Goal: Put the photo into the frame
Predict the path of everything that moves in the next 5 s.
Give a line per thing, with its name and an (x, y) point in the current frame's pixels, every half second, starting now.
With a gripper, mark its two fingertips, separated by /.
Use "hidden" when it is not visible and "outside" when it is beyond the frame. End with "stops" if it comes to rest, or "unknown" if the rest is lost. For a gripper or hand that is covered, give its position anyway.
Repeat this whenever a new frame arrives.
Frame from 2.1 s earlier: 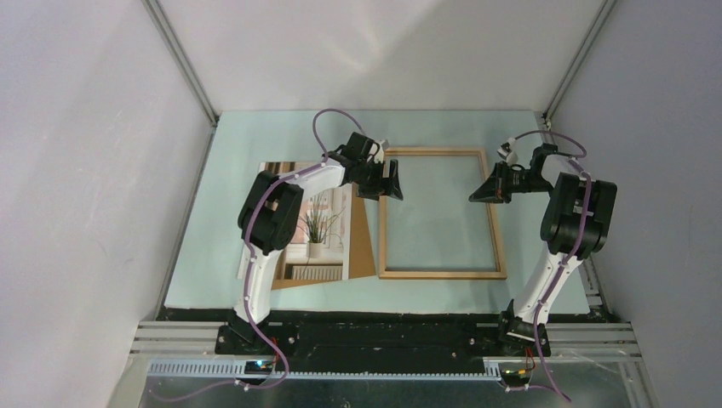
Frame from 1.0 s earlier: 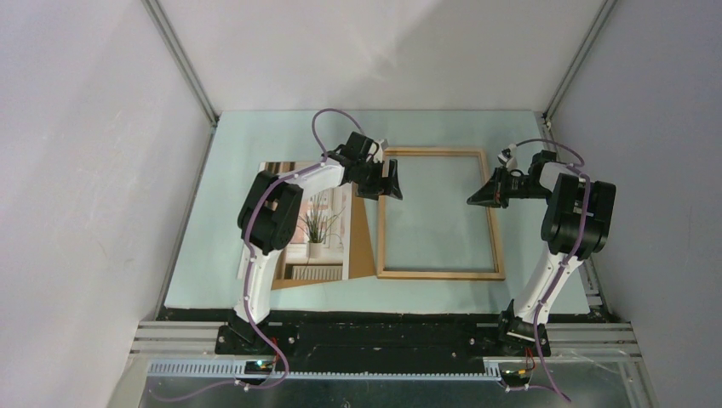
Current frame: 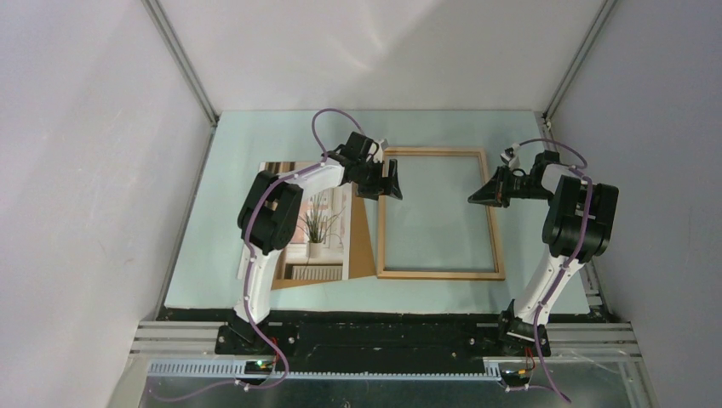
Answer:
robot's left gripper: (380, 199)/(402, 198) (380, 199)/(401, 198) (381, 199)/(390, 198) (381, 199)/(386, 198) (381, 198)/(386, 198) (380, 198)/(386, 198) (379, 199)/(388, 198) (379, 198)/(389, 198) stops

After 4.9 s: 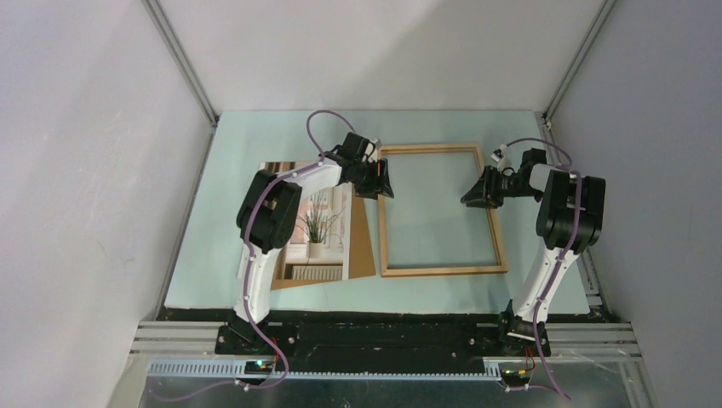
robot's left gripper: (379, 198)/(394, 197) (378, 198)/(398, 196) (368, 191)/(394, 192) (404, 184)/(429, 192) (440, 198)/(462, 205) (443, 206)/(466, 211) stops
robot's right gripper: (461, 200)/(466, 204) (461, 199)/(469, 203) (461, 198)/(471, 202) (461, 198)/(471, 202) (460, 198)/(471, 202) (460, 197)/(471, 202) (460, 197)/(471, 202) (461, 197)/(472, 202) (468, 198)/(480, 201) (482, 186)/(495, 189) (486, 188)/(500, 190)

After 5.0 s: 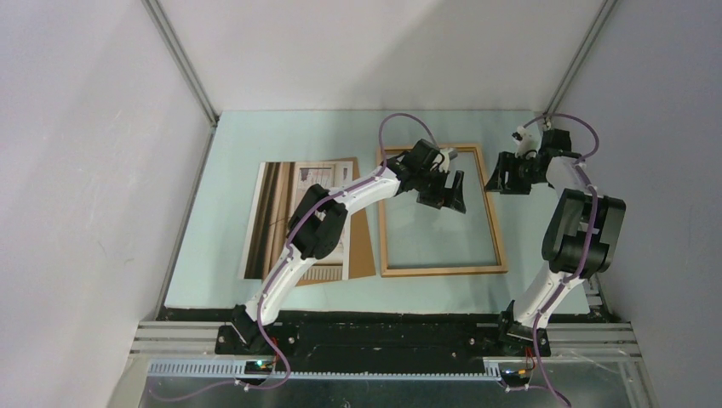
robot's left gripper: (442, 207)/(464, 210) (431, 194)/(455, 202) (393, 193)/(416, 207) (355, 187)/(380, 201) (327, 188)/(353, 200) (307, 195)/(335, 204) (283, 198)/(312, 205) (256, 204)/(287, 205) (237, 220)/(266, 215) (239, 227)/(266, 219) (243, 221)/(268, 213)
robot's right gripper: (486, 189)/(500, 191) (486, 201)/(500, 203) (487, 206)/(497, 207) (490, 208)/(493, 209) (495, 208)/(498, 209) (497, 208)/(500, 209) (491, 205)/(506, 209) (460, 187)/(483, 184) (392, 191)/(411, 179) (352, 205)/(369, 198) (345, 210)/(360, 207)

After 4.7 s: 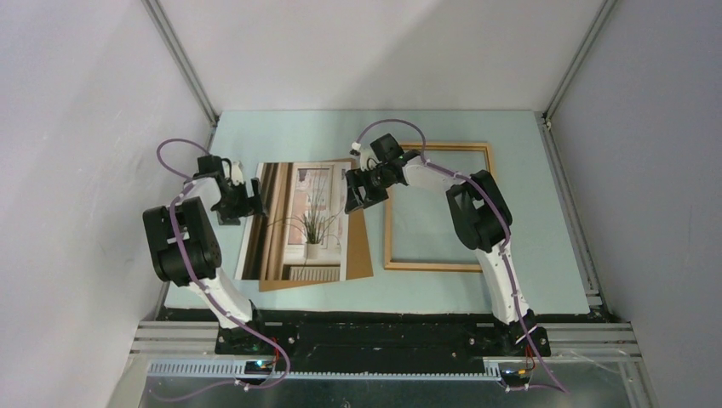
photo of a potted plant: (298, 219) (297, 219) (299, 219) (300, 219) (301, 218) (304, 218) (312, 218) (318, 214) (324, 192) (333, 182) (343, 181)
robot's left gripper: (241, 223)/(267, 215) (244, 221)/(269, 213) (248, 220)/(272, 211) (250, 220)/(273, 211) (251, 220)/(273, 211) (256, 219)/(277, 213) (263, 220)/(281, 213) (264, 220)/(283, 214) (257, 180)/(287, 181) (325, 154)/(357, 171) (364, 171)/(390, 194)
robot's right gripper: (347, 211)/(363, 207) (345, 209)/(361, 205) (343, 208)/(359, 205) (340, 209)/(354, 209) (339, 209)/(353, 212) (339, 206)/(351, 214) (338, 207)/(348, 215) (345, 210)/(346, 211) (352, 188)/(352, 188) (361, 183)/(361, 183) (373, 175)/(373, 175)

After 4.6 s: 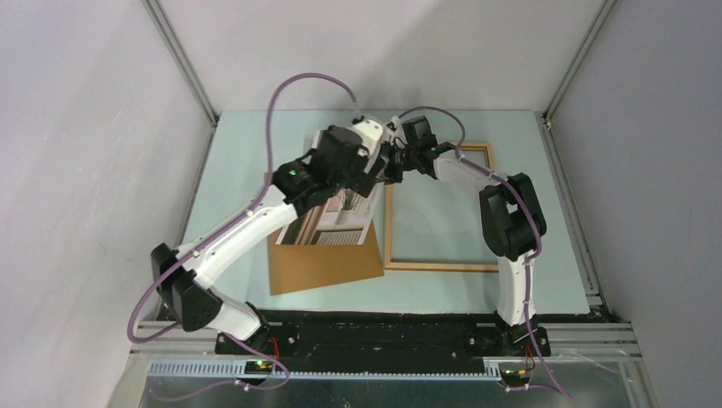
photo of a potted plant: (336, 181) (345, 180) (354, 179) (362, 178) (362, 177) (364, 177) (365, 178) (370, 173) (377, 168) (394, 155) (406, 141)
robot's left gripper: (338, 157)/(370, 176) (372, 174)/(398, 198) (379, 184)/(395, 205) (383, 188)/(390, 198) (380, 191)/(387, 200) (379, 195)/(381, 198) (378, 192)/(378, 192) (362, 171)/(362, 171) (358, 161)/(358, 161) (365, 151)/(365, 151) (359, 133)/(359, 133)
robot's right gripper: (364, 182)/(364, 182) (374, 175)/(374, 176) (377, 176)/(377, 176) (379, 176)/(379, 176) (380, 174)/(380, 174) (378, 173)/(379, 175) (373, 168)/(391, 179) (399, 155)/(418, 165) (419, 163)/(436, 173) (456, 142)/(471, 154) (485, 139)/(498, 153)

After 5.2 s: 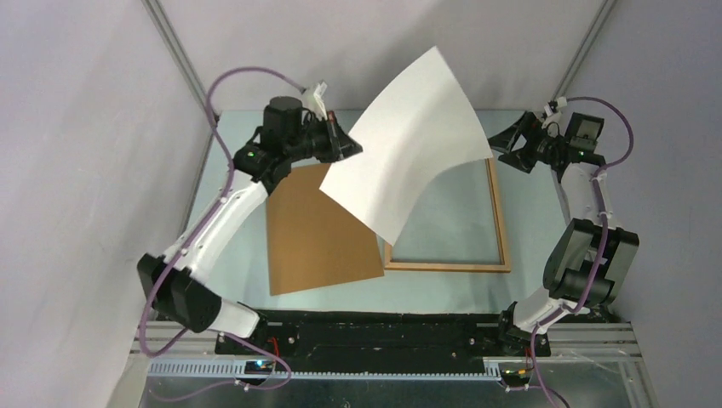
photo of a potted plant: (411, 142) (410, 166) (409, 191) (413, 202) (422, 201) (430, 201) (435, 201) (438, 201) stops
robot's left gripper: (361, 148)/(361, 148) (365, 190)/(365, 190) (363, 202)/(363, 202) (373, 216)/(382, 206) (389, 213)/(400, 203) (398, 214)/(410, 204) (405, 211)/(419, 201) (407, 210)/(423, 200) (408, 210)/(426, 200) stops
robot's right gripper: (485, 143)/(499, 157) (490, 151)/(505, 166) (490, 157)/(505, 171) (489, 166)/(505, 180) (488, 171)/(504, 185) (488, 174)/(505, 188) (488, 177)/(505, 190) stops

